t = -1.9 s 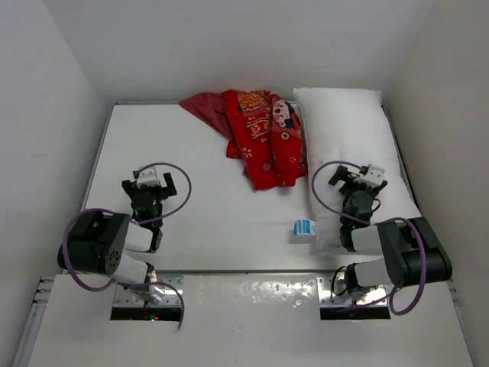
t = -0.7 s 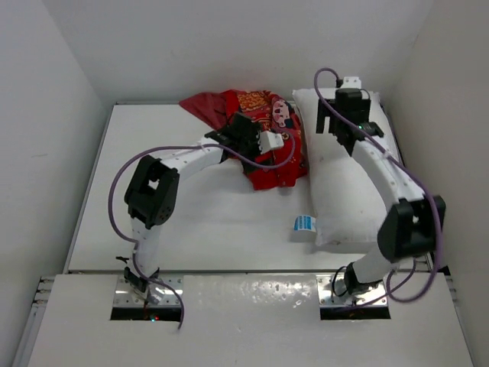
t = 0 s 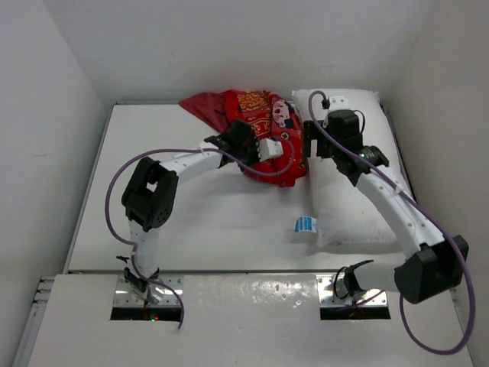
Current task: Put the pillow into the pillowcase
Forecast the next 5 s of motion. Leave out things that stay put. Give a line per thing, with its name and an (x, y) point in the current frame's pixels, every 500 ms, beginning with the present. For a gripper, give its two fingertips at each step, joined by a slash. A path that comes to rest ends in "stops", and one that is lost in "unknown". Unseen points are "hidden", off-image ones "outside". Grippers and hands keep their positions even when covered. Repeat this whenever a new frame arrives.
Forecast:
red patterned pillowcase: (258, 131) (257, 147) (246, 156) (235, 165) (225, 173) (186, 182) (164, 186) stops
robot's left gripper: (257, 163)/(257, 164) (246, 128)/(246, 129) (215, 148)/(215, 149) (181, 156)/(195, 179) (197, 161)/(207, 171) (148, 180)/(153, 183) (211, 168)/(213, 174) (226, 204)/(226, 221) (228, 214)/(229, 222) (226, 207)/(228, 219) (223, 211)/(225, 226)
robot's right gripper: (306, 145)/(334, 142) (261, 168)/(281, 156) (257, 183)/(279, 171) (267, 172)/(291, 173) (269, 180)/(278, 181) (215, 143)/(222, 142) (285, 131)/(291, 132) (311, 160)/(331, 164) (314, 160)/(338, 164) (324, 160)/(352, 162) (323, 163)/(351, 164)

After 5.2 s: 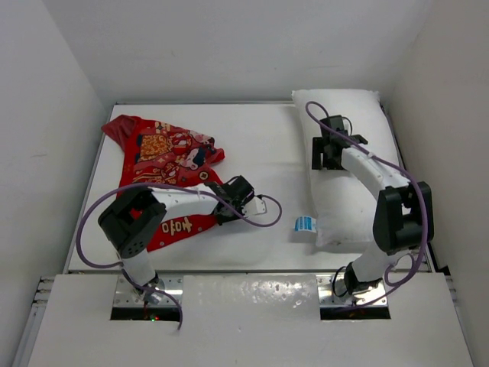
red patterned pillowcase: (164, 185) (164, 184) (164, 179) (162, 171) (162, 171) (162, 170) (163, 164) stops
white pillow: (356, 171) (355, 171) (342, 176) (311, 199) (307, 201) (300, 205) (282, 218) (269, 228) (269, 226) (270, 225) (272, 221)
robot's left gripper: (223, 214)/(224, 218) (227, 211)/(227, 213) (226, 187)/(227, 188) (177, 129)/(178, 129) (182, 130)/(183, 131) (183, 133)/(184, 134) (183, 114)/(185, 114) (216, 132)/(217, 133) (216, 153)/(216, 154) (214, 154)/(214, 155) (198, 136)/(214, 156)
robot's right gripper: (322, 168)/(350, 168) (331, 167)/(336, 167) (316, 171)/(317, 171) (296, 205)/(298, 203) (285, 112)/(311, 111) (276, 136)/(283, 138) (274, 133)/(274, 133) (222, 166)/(223, 165) (230, 157)/(245, 156) (213, 152)/(230, 146) (235, 143)/(239, 142)

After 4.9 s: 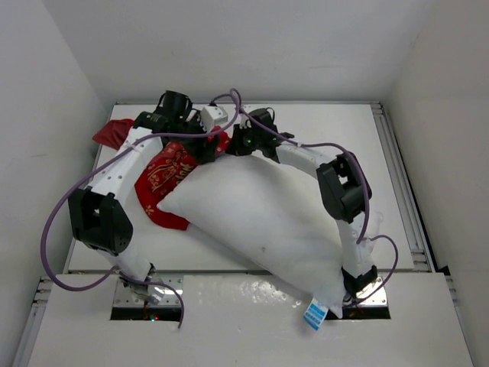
red patterned pillowcase: (164, 164) (168, 160) (168, 160) (167, 153) stops
white pillow: (271, 222) (274, 217) (274, 217) (279, 213) (279, 209) (279, 210) (278, 210) (277, 208) (277, 208) (278, 210) (284, 214)
robot's left gripper: (206, 145)/(215, 159) (171, 142)/(171, 143) (167, 203)/(179, 220) (175, 203)/(177, 204) (156, 184)/(163, 189) (186, 199)/(186, 200) (188, 199)/(195, 210) (189, 201)/(190, 202) (179, 175)/(180, 176) (172, 190)/(173, 191) (165, 189)/(166, 189)
robot's right gripper: (229, 150)/(229, 150) (248, 126)/(258, 125) (236, 176)/(258, 161) (253, 174)/(253, 173) (256, 162)/(257, 162) (248, 159)/(256, 155) (251, 158)/(258, 156) (246, 161)/(259, 157) (232, 156)/(253, 147) (200, 176)/(220, 160) (223, 171)/(223, 171)

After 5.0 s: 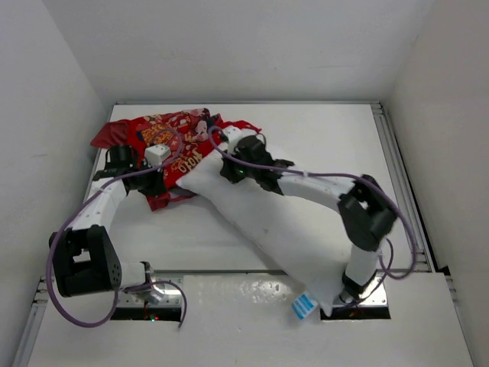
red patterned pillowcase: (168, 150) (170, 149) (170, 150) (170, 152) (170, 154) (169, 152) (170, 149) (172, 151) (174, 151) (175, 154) (174, 159)
white pillow: (284, 214) (286, 219) (286, 216) (284, 217) (283, 218) (284, 217) (285, 217) (283, 218) (283, 218) (281, 220) (273, 226)
robot's left gripper: (165, 189)/(166, 189) (171, 176)/(172, 176) (175, 201)/(176, 202) (181, 187)/(189, 203) (180, 180)/(193, 191) (194, 179)/(195, 180) (196, 165)/(196, 166) (210, 174)/(211, 176) (210, 175)/(217, 189) (211, 148)/(221, 158) (227, 154)/(228, 155)
robot's right gripper: (223, 172)/(223, 171) (224, 180)/(224, 179) (225, 170)/(226, 170) (215, 179)/(216, 179) (215, 179)/(216, 179) (218, 178)/(218, 178) (219, 176)/(220, 176) (203, 179)/(219, 175) (250, 143)/(269, 143) (243, 156)/(259, 157) (241, 167)/(242, 167)

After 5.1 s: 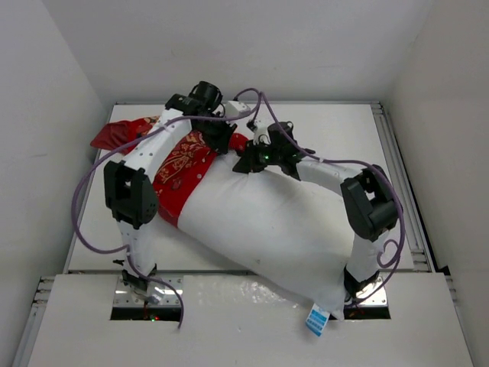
red patterned pillowcase: (173, 160) (173, 166) (182, 159) (185, 158) (185, 158) (186, 154) (191, 144) (192, 148) (189, 152) stops
white pillow: (271, 228) (271, 231) (281, 217) (281, 216) (281, 216) (279, 210) (277, 188) (274, 189) stops
robot's left gripper: (228, 152)/(229, 153) (233, 157)/(234, 158) (227, 158)/(233, 171) (189, 171)/(189, 172) (174, 194)/(188, 217) (189, 197)/(190, 198) (227, 156)/(227, 157) (215, 173)/(220, 201) (230, 131)/(241, 147) (243, 139)/(243, 140) (259, 140)/(259, 141)
robot's right gripper: (234, 170)/(234, 170) (234, 162)/(235, 162) (251, 138)/(270, 143) (280, 150)/(285, 148) (244, 195)/(266, 177) (249, 182)/(250, 181) (260, 132)/(261, 133) (235, 149)/(255, 151) (278, 144)/(301, 145) (288, 170)/(313, 170) (263, 164)/(264, 164)

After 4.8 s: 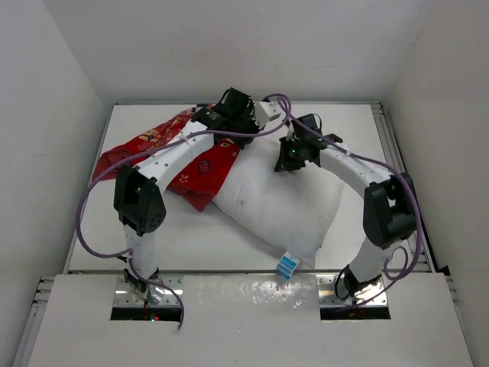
red patterned pillowcase: (186, 156) (190, 154) (187, 157) (181, 160) (177, 162) (176, 158) (211, 135) (240, 127) (246, 127) (246, 126) (242, 124)
white pillow: (270, 190) (270, 187) (268, 190) (263, 198) (251, 212) (242, 215) (271, 188) (289, 182) (293, 182) (293, 182) (285, 180)
robot's left gripper: (253, 141)/(254, 142) (263, 133)/(264, 134) (268, 151)/(268, 152) (225, 173)/(225, 174) (218, 174)/(218, 175) (243, 153)/(244, 154) (257, 149)/(257, 151) (235, 143)/(246, 168) (228, 152)/(240, 175) (231, 169)/(233, 172) (232, 159)/(233, 161)
robot's right gripper: (276, 169)/(277, 169) (268, 145)/(269, 145) (271, 147)/(272, 147) (271, 136)/(295, 132) (261, 193)/(273, 189) (240, 173)/(241, 173) (272, 125)/(273, 126) (306, 139)/(329, 153) (298, 141)/(322, 145) (274, 179)/(302, 174) (272, 192)/(277, 191)

